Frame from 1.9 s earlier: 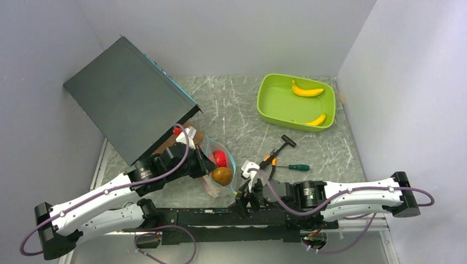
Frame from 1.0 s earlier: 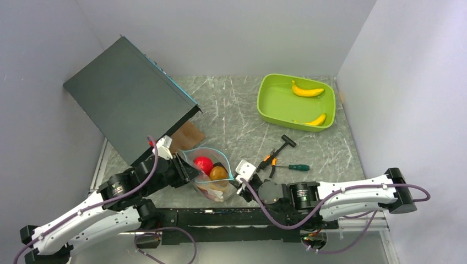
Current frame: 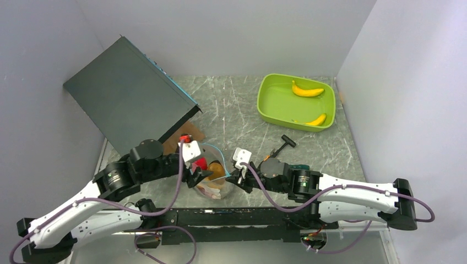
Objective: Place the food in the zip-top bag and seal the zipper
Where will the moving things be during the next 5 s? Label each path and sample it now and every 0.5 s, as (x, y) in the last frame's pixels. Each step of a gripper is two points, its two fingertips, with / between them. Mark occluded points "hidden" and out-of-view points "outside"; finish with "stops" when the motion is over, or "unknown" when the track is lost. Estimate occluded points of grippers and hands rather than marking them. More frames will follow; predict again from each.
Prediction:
robot's left gripper: (205, 151)/(213, 171) (216, 165)/(220, 180) (217, 165)/(222, 184) (221, 173)/(223, 179) (220, 173)/(220, 173) (222, 172)/(222, 172) (222, 173)/(222, 173) (219, 171)/(222, 176) (227, 154)/(230, 174) (234, 165)/(233, 175) (234, 168)/(234, 171)
robot's right gripper: (226, 177)/(227, 176) (226, 178)/(227, 177) (226, 179)/(227, 178) (227, 179)/(227, 178) (230, 182)/(236, 167) (229, 175)/(234, 163) (228, 170)/(229, 167) (227, 172)/(227, 172) stops

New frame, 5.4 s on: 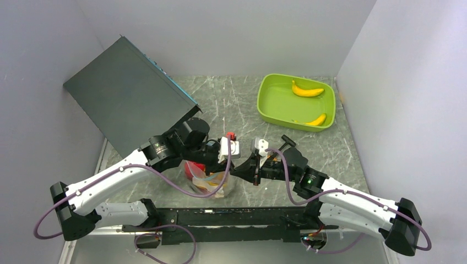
clear zip-top bag with food: (208, 176) (209, 178) (210, 182) (210, 182) (218, 180) (222, 179) (223, 178) (221, 165) (224, 145) (225, 139) (225, 139)
robot's left gripper: (233, 168)/(233, 169) (224, 163)/(224, 164) (221, 169)/(221, 169) (221, 170)/(221, 171) (213, 168)/(213, 169) (197, 175)/(198, 176) (190, 177)/(192, 180) (178, 160)/(191, 175) (179, 160)/(191, 175) (178, 160)/(190, 175) (169, 144)/(183, 160)
robot's right gripper: (230, 172)/(230, 171) (236, 164)/(236, 164) (232, 177)/(235, 166) (227, 172)/(227, 172) (239, 159)/(239, 159) (245, 154)/(245, 153) (246, 153)/(246, 153) (242, 143)/(243, 143) (254, 138)/(255, 138) (249, 134)/(263, 135) (257, 126)/(278, 123)

